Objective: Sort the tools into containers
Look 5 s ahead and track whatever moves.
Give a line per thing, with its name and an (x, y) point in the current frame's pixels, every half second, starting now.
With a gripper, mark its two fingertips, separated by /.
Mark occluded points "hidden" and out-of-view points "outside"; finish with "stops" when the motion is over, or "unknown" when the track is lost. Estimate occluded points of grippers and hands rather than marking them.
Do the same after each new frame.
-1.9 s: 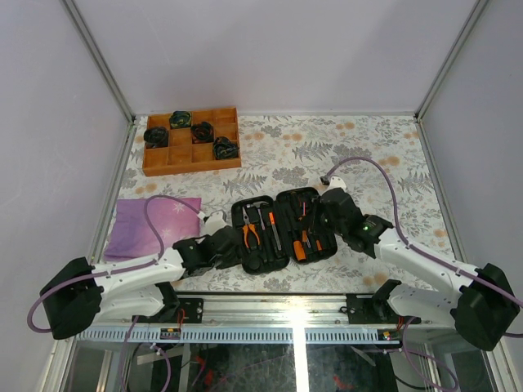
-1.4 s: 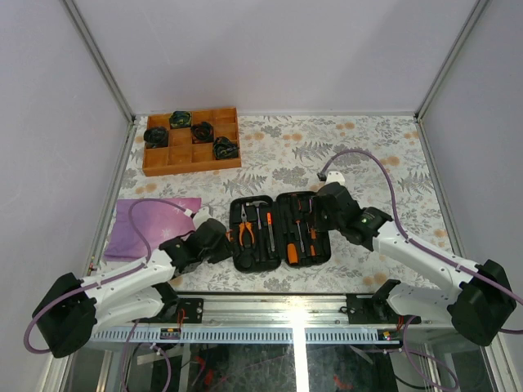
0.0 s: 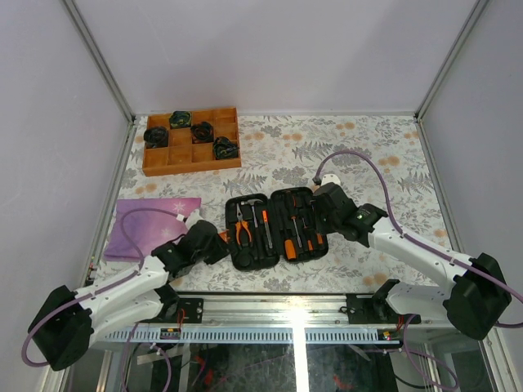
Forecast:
robot's left gripper: (231, 250)/(233, 249) (224, 246)/(235, 240) (218, 240)/(231, 233) (217, 240)/(231, 234) (216, 240)/(231, 233) (212, 237)/(226, 230) (211, 238)/(226, 230) stops

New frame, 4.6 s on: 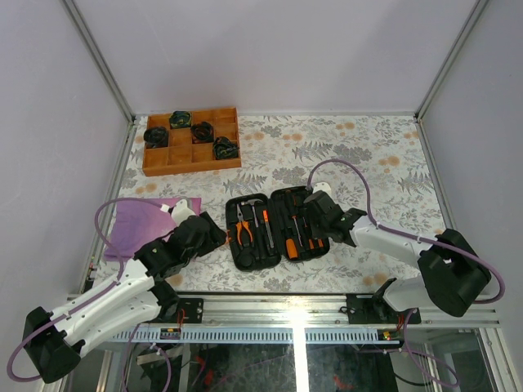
robot's right gripper: (315, 229)/(316, 229) (315, 231)/(321, 229) (316, 226)/(319, 225) (316, 226)/(318, 226) (316, 227)/(317, 227) (316, 228)/(316, 228) (317, 230)/(317, 230) (312, 217)/(321, 216) (323, 206)/(341, 204) (333, 214)/(348, 217) (331, 212)/(342, 214)

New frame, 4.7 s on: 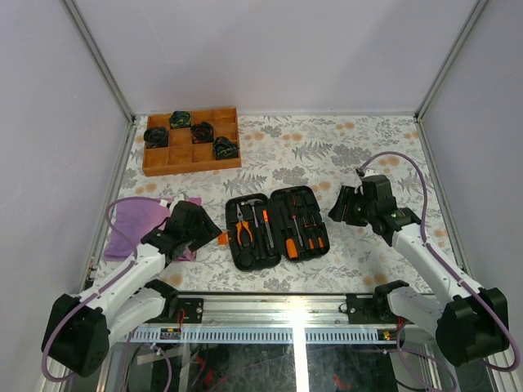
black tool case: (278, 229) (278, 229) (279, 228) (281, 227) (281, 227) (282, 226) (283, 222) (280, 219) (276, 222) (271, 225) (267, 227)
small orange and black screwdriver: (317, 232) (317, 232) (319, 231) (321, 230) (321, 230) (321, 229) (323, 222) (315, 215) hidden hidden hidden
robot's left gripper: (207, 238)/(220, 230) (212, 242)/(223, 236) (218, 238)/(228, 232) (220, 235)/(230, 230) (221, 236)/(230, 231) (221, 236)/(231, 231) (223, 235)/(233, 230) (225, 234)/(235, 230) (228, 233)/(238, 228) stops
robot's right gripper: (330, 214)/(343, 216) (332, 212)/(342, 215) (333, 214)/(343, 217) (336, 218)/(340, 219) (326, 216)/(327, 216) (323, 215)/(323, 215) (325, 205)/(325, 205) (316, 195)/(316, 195) (281, 198)/(281, 198) (267, 212)/(271, 212) (272, 215)/(288, 212)

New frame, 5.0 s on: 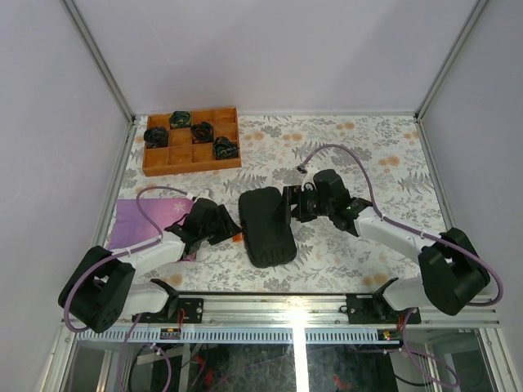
black tool case: (267, 227) (267, 227) (267, 227) (267, 227) (267, 227) (270, 226) (278, 224) stops
robot's left gripper: (230, 234)/(240, 229) (228, 237)/(240, 232) (226, 239)/(238, 234) (225, 236)/(239, 231) (230, 235)/(242, 230) (245, 231)/(255, 227) (258, 222)/(267, 219) (253, 224)/(267, 219) (238, 230)/(251, 224) (241, 232)/(251, 227) (238, 229)/(248, 225)
robot's right gripper: (272, 217)/(289, 213) (271, 225)/(290, 223) (269, 225)/(288, 225) (270, 226)/(288, 226) (271, 226)/(288, 227) (273, 226)/(290, 228) (282, 222)/(301, 226) (285, 222)/(304, 226) (285, 221)/(305, 225) (285, 221)/(305, 224) (280, 219)/(300, 219)

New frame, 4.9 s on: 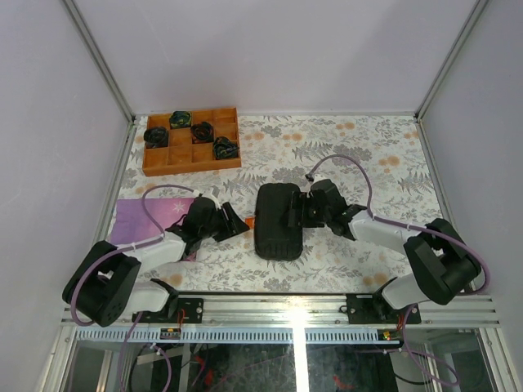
black tool case: (279, 221) (275, 220) (272, 218) (270, 217) (268, 217) stops
robot's left gripper: (238, 230)/(248, 226) (233, 228)/(244, 223) (229, 228)/(240, 222) (226, 229)/(237, 223) (228, 227)/(238, 220) (229, 226)/(238, 220) (232, 225)/(237, 221) stops
robot's right gripper: (282, 220)/(301, 220) (278, 218)/(296, 213) (276, 217)/(293, 210) (274, 216)/(289, 209) (273, 214)/(287, 207) (271, 212)/(286, 206) stops

